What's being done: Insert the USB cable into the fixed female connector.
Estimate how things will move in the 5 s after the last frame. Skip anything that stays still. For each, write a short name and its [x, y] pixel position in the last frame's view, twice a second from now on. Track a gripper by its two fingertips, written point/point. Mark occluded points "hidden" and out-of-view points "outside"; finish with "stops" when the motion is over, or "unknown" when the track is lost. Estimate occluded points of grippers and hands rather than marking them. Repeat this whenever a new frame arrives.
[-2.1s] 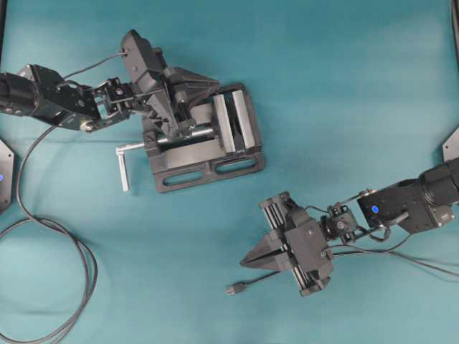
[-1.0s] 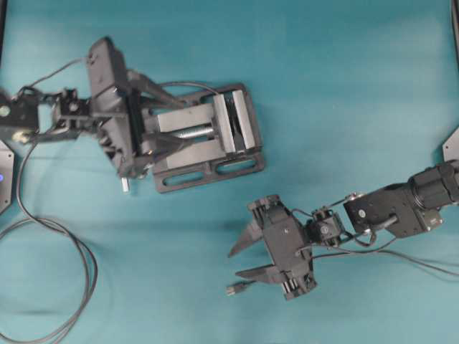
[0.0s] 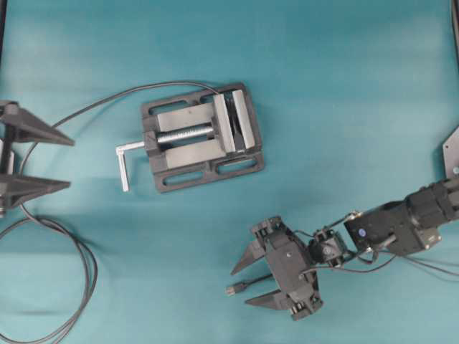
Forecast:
black USB cable plug: [236, 288] [236, 288] [234, 282] [234, 281] [233, 281] [232, 283] [231, 281] [229, 271] [236, 247] [249, 215] [256, 191]
robot's right gripper: [244, 307]/[227, 271] [236, 302]/[223, 268] [238, 293]/[231, 272] [240, 292]/[233, 273] [244, 290]/[238, 272] [240, 292]/[236, 280] [238, 286]/[235, 274] [233, 267]/[233, 255] [231, 236]/[235, 225] [247, 200]/[256, 192] [254, 192]/[266, 187]

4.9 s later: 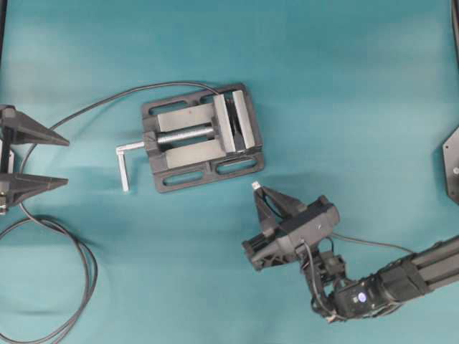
black USB cable plug: [259, 190] [247, 193] [247, 191] [245, 185] [244, 177] [243, 169] [245, 162] [246, 159] [245, 158] stops
robot's right gripper: [257, 192]/[268, 187] [242, 200]/[254, 194] [246, 195]/[258, 191] [243, 191]/[255, 188] [239, 178]/[252, 174] [239, 174]/[252, 171] [243, 167]/[255, 164] [243, 163]/[256, 161] [241, 163]/[253, 161] stops

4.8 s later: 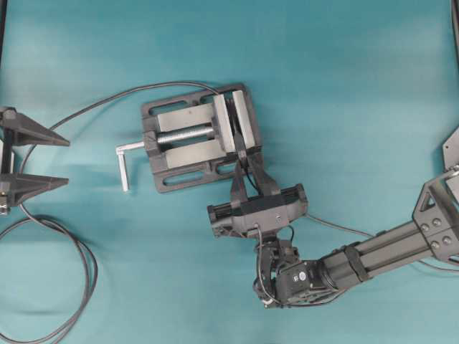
robot's right gripper: [240, 161]/[252, 159] [238, 160]/[251, 157] [237, 154]/[250, 152] [237, 150]/[250, 148] [237, 145]/[250, 143] [235, 144]/[248, 142] [234, 144]/[247, 142] [234, 142]/[247, 140] [239, 145]/[252, 143] [238, 151]/[250, 150] [234, 156]/[247, 155]

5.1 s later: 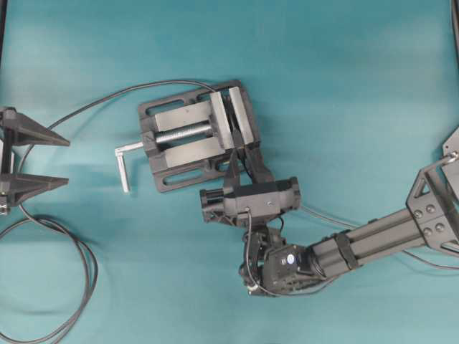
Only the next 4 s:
robot's right gripper: [232, 157]/[249, 155] [231, 170]/[249, 168] [230, 171]/[250, 168] [226, 179]/[261, 172] [228, 198]/[265, 182] [250, 203]/[287, 181] [265, 209]/[298, 182] [289, 227]/[315, 193] unknown

